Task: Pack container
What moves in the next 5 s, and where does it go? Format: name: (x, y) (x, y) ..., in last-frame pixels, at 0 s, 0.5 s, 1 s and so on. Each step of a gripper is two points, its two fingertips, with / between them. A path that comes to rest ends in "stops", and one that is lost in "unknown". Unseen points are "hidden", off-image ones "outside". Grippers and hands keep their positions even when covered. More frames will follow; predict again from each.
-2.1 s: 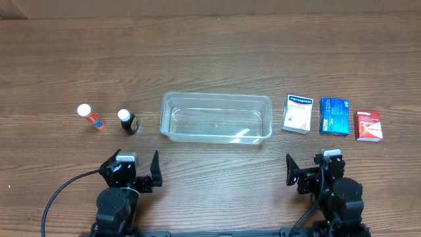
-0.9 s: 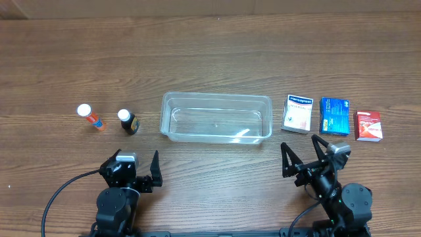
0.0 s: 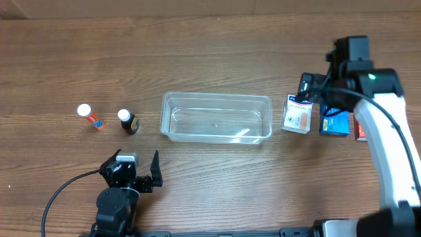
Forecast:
white Hansaplast box: (297, 114) (297, 114) (296, 113) (299, 110) (295, 105) (266, 105) (249, 116) stops
robot's right gripper: (301, 91)/(338, 98) (286, 107)/(315, 115) (284, 109)/(309, 117) (286, 113)/(305, 118) (298, 97)/(314, 102) (245, 106)/(260, 107) (242, 119)/(256, 120) (240, 119)/(262, 120) (305, 78)/(341, 88) (317, 112)/(349, 120) (322, 115)/(353, 123)

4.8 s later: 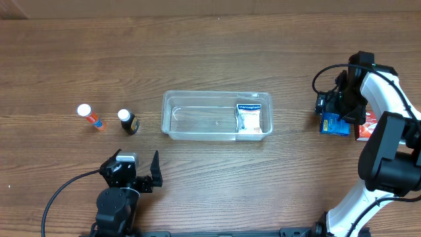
blue box: (334, 117) (335, 117) (322, 118) (263, 101) (238, 108) (226, 118) (224, 119) (221, 121) stops
robot's right gripper: (317, 115)/(348, 122) (322, 115)/(354, 122) (311, 116)/(333, 122) (263, 90)/(287, 92) (215, 117)/(235, 118) (215, 120)/(237, 122) (215, 120)/(240, 121) (224, 100)/(256, 100) (365, 75)/(402, 95) (370, 112)/(406, 127) (366, 116)/(397, 129)

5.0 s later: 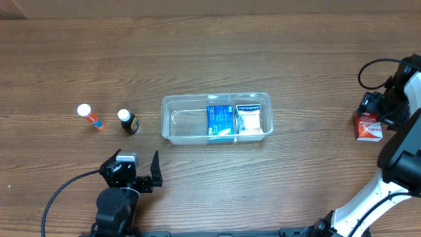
red medicine box: (368, 126) (364, 127) (360, 127) (359, 127) (360, 127) (360, 127) (360, 127) (374, 138) (375, 138) (374, 137) (371, 135)
robot's right gripper: (366, 116)/(397, 129) (359, 117)/(391, 131) (352, 123)/(381, 137) (352, 107)/(377, 123) (350, 107)/(374, 122) (359, 116)/(384, 133) (348, 98)/(373, 113) (352, 117)/(376, 133) (369, 113)/(405, 130) (364, 124)/(399, 139) (358, 132)/(385, 146)

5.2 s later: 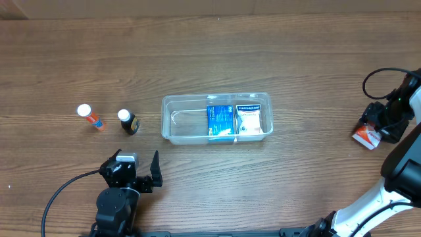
blue box: (221, 121) (221, 121) (221, 121) (221, 121) (222, 121) (223, 122) (229, 121) stops
red medicine box: (370, 134) (334, 107) (265, 95) (210, 113) (203, 120) (197, 125) (202, 124) stops
clear plastic container: (217, 118) (217, 118) (217, 118) (217, 118) (217, 119) (217, 120) (225, 118) stops
robot's left gripper: (122, 152)/(157, 153) (122, 152)/(157, 153) (122, 152)/(157, 153) (122, 152)/(157, 153) (122, 152)/(157, 153) (122, 152)/(157, 153) (122, 152)/(157, 153) (122, 152)/(157, 153) (122, 152)/(157, 153) (122, 152)/(157, 153) (94, 141)/(137, 139)
robot's right gripper: (365, 126)/(387, 139) (335, 100)/(358, 108) (240, 87)/(262, 86) (201, 119)/(220, 116) (187, 128)/(205, 124) (187, 132)/(205, 129) (186, 126)/(214, 121) (250, 60)/(281, 67) (301, 95)/(321, 105) (335, 88)/(359, 112) (334, 88)/(357, 111)

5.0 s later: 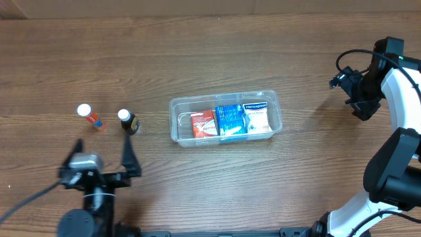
dark bottle with white cap: (129, 122) (129, 122) (129, 122) (129, 122) (129, 122) (130, 122) (132, 117) (155, 104) (188, 99) (182, 112) (183, 114)
robot's left gripper: (85, 140)/(130, 136) (39, 70)/(96, 65) (85, 92)/(128, 86) (115, 109)/(143, 105) (114, 115)/(142, 111) (122, 118)/(140, 116) (129, 118)/(134, 118) (157, 73)/(164, 74) (182, 100)/(189, 101) (180, 109)/(186, 109) (183, 105)/(190, 106)

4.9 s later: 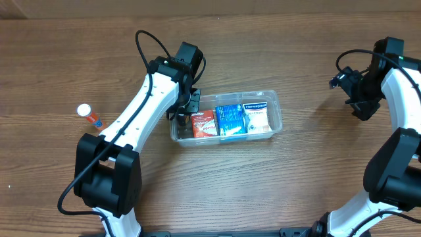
orange tube with white cap: (91, 117) (91, 117) (91, 117) (91, 117) (93, 116) (98, 110) (104, 104) (108, 101) hidden (187, 117) (184, 118)
robot's left gripper: (181, 110)/(188, 110) (180, 99)/(194, 108) (177, 92)/(193, 99) (107, 89)/(127, 86) (62, 111)/(83, 102) (77, 121)/(99, 111) (86, 115)/(94, 112) (134, 89)/(143, 89) (184, 102)/(192, 107) (182, 109)/(188, 113) (182, 109)/(189, 113)

